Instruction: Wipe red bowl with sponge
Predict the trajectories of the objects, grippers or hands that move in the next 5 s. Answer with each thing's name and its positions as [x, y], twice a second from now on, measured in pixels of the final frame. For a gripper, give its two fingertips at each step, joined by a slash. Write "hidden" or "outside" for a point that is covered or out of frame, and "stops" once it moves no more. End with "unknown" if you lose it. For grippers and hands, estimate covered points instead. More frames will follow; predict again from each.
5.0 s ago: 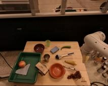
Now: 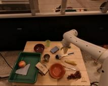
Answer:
robot's right gripper: [65, 53]/[61, 44] [64, 53]/[60, 44] [64, 53]/[60, 44] [63, 53]/[59, 44] [63, 53]/[59, 44] [63, 53]/[58, 45] [62, 53]/[58, 45] [61, 52]/[56, 44] [59, 52]/[53, 45] [58, 53]/[52, 46] [58, 54]/[52, 47]

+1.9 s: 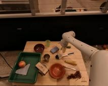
blue sponge: [55, 50] [55, 50] [55, 50] [55, 50] [55, 50] [55, 50] [55, 50] [55, 50] [55, 51] [56, 51] [57, 52]
robot's right gripper: [63, 53]/[59, 44] [63, 53]/[58, 45] [63, 53]/[58, 45] [61, 52]/[56, 44] [59, 52]/[54, 44] [58, 53]/[52, 46] [58, 54]/[52, 47] [58, 54]/[52, 48] [56, 53]/[54, 50] [55, 51]/[55, 51] [58, 50]/[58, 49]

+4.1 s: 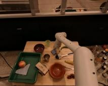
blue sponge: [55, 51] [56, 51] [58, 52] [59, 52] [60, 52] [61, 53] [62, 53] [63, 53] [64, 54] [64, 56] [63, 58]
robot's right gripper: [56, 53]/[54, 50] [55, 51]/[55, 51] [59, 49]/[59, 49] [61, 48]/[61, 47] [63, 47]/[62, 47] [64, 49]/[63, 48] [64, 51]/[64, 50] [65, 52]/[64, 51] [64, 53]/[64, 53] [63, 55]/[62, 55] [62, 58]/[61, 57]

